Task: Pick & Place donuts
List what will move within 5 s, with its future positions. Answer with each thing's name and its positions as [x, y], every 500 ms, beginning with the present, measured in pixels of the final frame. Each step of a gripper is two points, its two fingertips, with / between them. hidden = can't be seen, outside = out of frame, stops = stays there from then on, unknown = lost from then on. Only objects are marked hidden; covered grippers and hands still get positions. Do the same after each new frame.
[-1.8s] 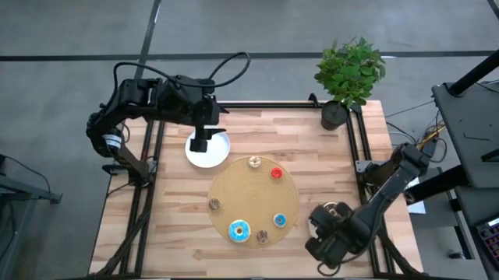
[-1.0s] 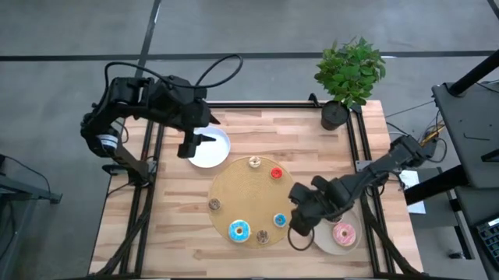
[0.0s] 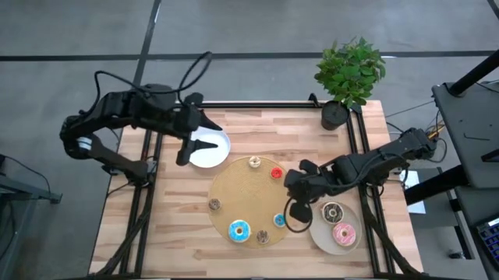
robot's left gripper: [221, 130]/[219, 144] [210, 128]/[209, 142] stops
robot's right gripper: [288, 195]/[288, 195] [273, 196]/[273, 196] [260, 211]/[260, 211] [246, 222]/[246, 222] [244, 224]/[244, 224] [242, 227]/[246, 221] [241, 228]/[248, 221] stops

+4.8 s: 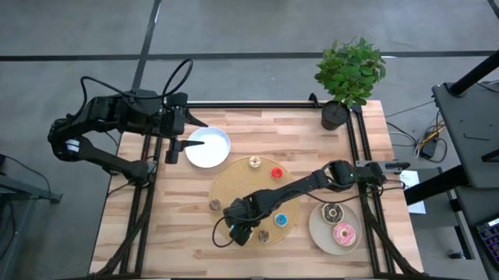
large blue frosted donut: [242, 231] [239, 230] [237, 229] [251, 229] [274, 240] [285, 242] hidden [315, 226] [320, 230] [322, 233] [323, 233]
robot's right gripper: [244, 231]/[249, 223] [244, 229]/[246, 226] [241, 228]/[243, 226] [257, 225]/[259, 222] [277, 235]/[278, 231] [283, 239]/[284, 236] [291, 232]/[292, 229] [316, 223]/[317, 220] [328, 224]/[329, 221] [327, 230]/[328, 228] [326, 231]/[327, 228]

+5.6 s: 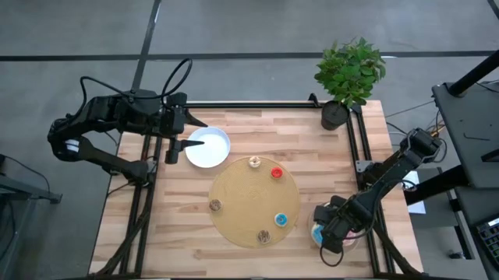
robot's right gripper: [326, 231]/[327, 227] [326, 232]/[327, 226] [326, 232]/[328, 224] [326, 232]/[329, 223] [323, 234]/[325, 225] [304, 230]/[307, 221] [299, 225]/[302, 217] [291, 214]/[295, 208] [287, 218]/[291, 213] [285, 217]/[288, 210] [281, 221]/[283, 214]

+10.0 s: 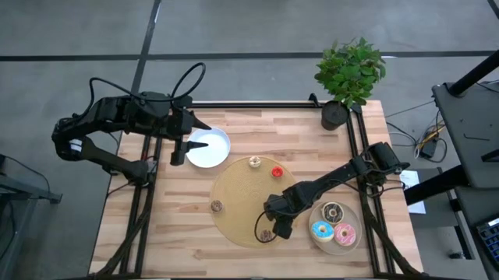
robot's right gripper: [282, 221]/[283, 218] [279, 221]/[279, 220] [265, 207]/[266, 206] [253, 178]/[253, 177] [246, 154]/[246, 153] [228, 143]/[229, 142] [217, 145]/[218, 144] [222, 141]/[223, 140] [224, 141]/[224, 140] stops

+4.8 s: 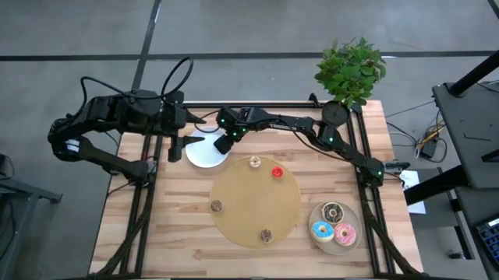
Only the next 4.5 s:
robot's right gripper: [223, 144]/[227, 141] [231, 147]/[233, 144] [247, 163]/[249, 158] [251, 168]/[253, 163] [256, 165]/[257, 159] [263, 164]/[265, 159] [280, 169]/[282, 164] [280, 172]/[282, 168] stops

